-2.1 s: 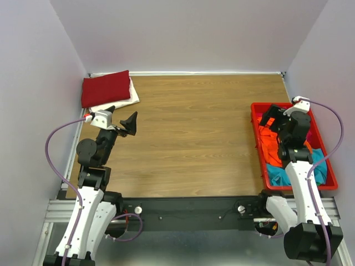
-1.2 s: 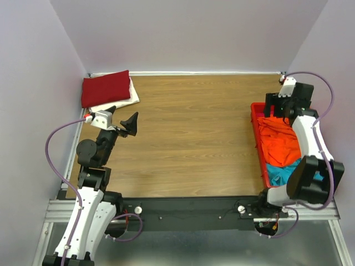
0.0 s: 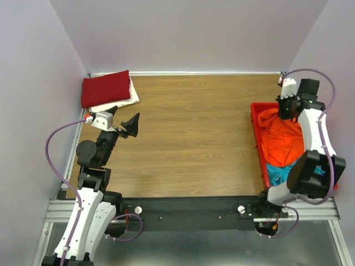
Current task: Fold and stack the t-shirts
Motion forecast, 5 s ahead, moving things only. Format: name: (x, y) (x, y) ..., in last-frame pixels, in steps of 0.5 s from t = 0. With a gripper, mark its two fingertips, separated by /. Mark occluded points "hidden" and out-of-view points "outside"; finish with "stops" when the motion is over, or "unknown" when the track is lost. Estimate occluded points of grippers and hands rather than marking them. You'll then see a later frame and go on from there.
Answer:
orange t-shirt: (283, 139) (261, 88) (211, 110) (194, 135) (192, 141) (192, 141) (192, 140) (192, 140) (191, 141) (193, 140) (220, 114)
robot's left gripper: (118, 106)/(138, 112) (120, 106)/(140, 112) (123, 105)/(143, 113) (132, 106)/(149, 116) (190, 136)/(198, 148) (200, 159)/(206, 167) (197, 163)/(198, 164) (200, 157)/(200, 157) (195, 157)/(195, 157) (193, 149)/(193, 149) (214, 112)/(214, 112)
robot's right gripper: (278, 115)/(278, 115) (275, 55)/(275, 55) (229, 61)/(229, 61) (211, 111)/(220, 104) (228, 132)/(236, 124) (228, 131)/(237, 123) (228, 132)/(236, 125) (222, 143)/(228, 136) (210, 147)/(214, 142) (210, 134)/(210, 134) (234, 74)/(234, 74)

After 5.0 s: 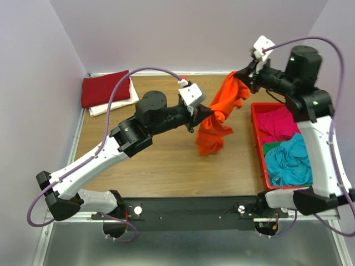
orange t-shirt: (220, 114) (222, 120) (188, 152) stops
robot's left gripper: (214, 112)/(214, 112) (204, 119)/(204, 119) (151, 150)/(158, 147) (163, 129)/(176, 128) (165, 92)/(173, 94) (165, 109)/(168, 111) (164, 108)/(168, 111) (167, 111)/(167, 111) (164, 110)/(164, 110) (163, 108)/(163, 108) (161, 101)/(161, 101)
robot's right gripper: (234, 74)/(234, 74) (225, 56)/(225, 56) (158, 122)/(164, 114) (210, 126)/(216, 117) (226, 129)/(233, 124) (226, 133)/(234, 128) (226, 133)/(234, 128) (227, 133)/(234, 128) (229, 132)/(237, 127) (232, 128)/(237, 126) (234, 126)/(234, 126)

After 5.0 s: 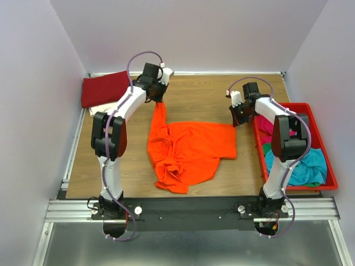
orange t-shirt: (187, 151) (197, 105) (174, 76) (204, 130) (194, 151) (190, 142) (193, 78) (193, 115) (185, 157) (180, 143) (180, 139)
robot's left gripper: (161, 99)/(161, 99) (145, 59)/(145, 59) (61, 45)/(61, 45) (94, 69)/(94, 69) (135, 91)/(135, 91) (142, 84)/(142, 84) (110, 46)/(110, 46) (53, 76)/(53, 76) (126, 75)/(126, 75) (141, 80)/(141, 80) (139, 79)/(139, 79)
robot's right gripper: (234, 125)/(234, 125) (251, 69)/(251, 69) (310, 38)/(310, 38) (316, 50)/(316, 50) (239, 97)/(239, 97) (237, 97)/(237, 97) (273, 49)/(273, 49) (352, 44)/(352, 44) (254, 85)/(254, 85) (233, 104)/(233, 104) (237, 97)/(237, 97)

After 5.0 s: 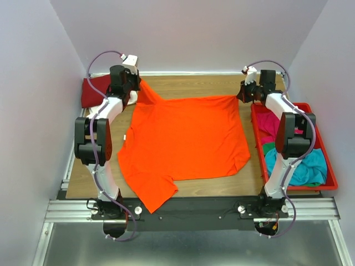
orange t-shirt: (180, 141) (176, 110) (178, 107) (187, 149) (182, 161) (179, 149) stops
robot's left gripper: (139, 79)/(139, 79) (112, 53)/(112, 53) (23, 81)/(23, 81) (106, 75)/(106, 75) (132, 88)/(132, 88) (131, 82)/(131, 82) (134, 88)/(134, 88) (131, 88)/(131, 88) (132, 94)/(132, 94) (134, 98)/(134, 98) (131, 101)/(131, 101)
robot's right gripper: (237, 97)/(237, 97) (257, 70)/(257, 70) (341, 47)/(341, 47) (265, 72)/(265, 72) (230, 106)/(230, 106) (231, 96)/(231, 96) (232, 98)/(232, 98) (231, 101)/(231, 101) (230, 102)/(230, 102) stops

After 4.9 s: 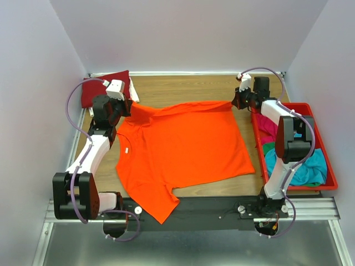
orange t-shirt: (179, 150) (179, 152) (179, 154) (180, 155) (180, 156) stops
robot's left gripper: (131, 100)/(131, 100) (128, 104)/(128, 104) (129, 112)/(129, 112) (129, 118)/(129, 118) (129, 123)/(129, 123) (130, 126)/(130, 126) (133, 129)/(133, 129) (137, 133)/(137, 133) (140, 138)/(140, 138) (151, 150)/(155, 149) (149, 137)/(159, 135)
robot's right gripper: (232, 103)/(232, 103) (234, 103)/(234, 103) (234, 103)/(234, 103) (234, 105)/(234, 105) (234, 108)/(234, 108) (236, 109)/(236, 109) (238, 114)/(239, 113) (234, 110)/(245, 103) (227, 118)/(237, 111) stops

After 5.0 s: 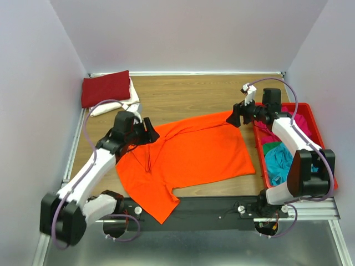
orange t-shirt: (181, 158) (181, 158) (181, 158) (181, 158) (181, 158) (181, 158) (181, 158) (181, 158) (181, 158) (180, 157) (178, 152)
robot's left gripper: (149, 136)/(159, 135) (150, 139)/(158, 139) (150, 145)/(155, 145) (157, 143)/(157, 143) (169, 157)/(173, 157) (127, 123)/(135, 120) (119, 131)/(124, 127) (123, 130)/(123, 129) (120, 128)/(120, 128) (118, 129)/(118, 129) (113, 120)/(113, 120)
robot's right gripper: (227, 120)/(236, 113) (227, 121)/(236, 114) (227, 121)/(236, 114) (227, 121)/(236, 114) (227, 121)/(237, 114) (227, 124)/(237, 118) (227, 124)/(237, 119) (227, 122)/(237, 117) (227, 115)/(238, 112) (229, 114)/(232, 114) (227, 105)/(227, 105)

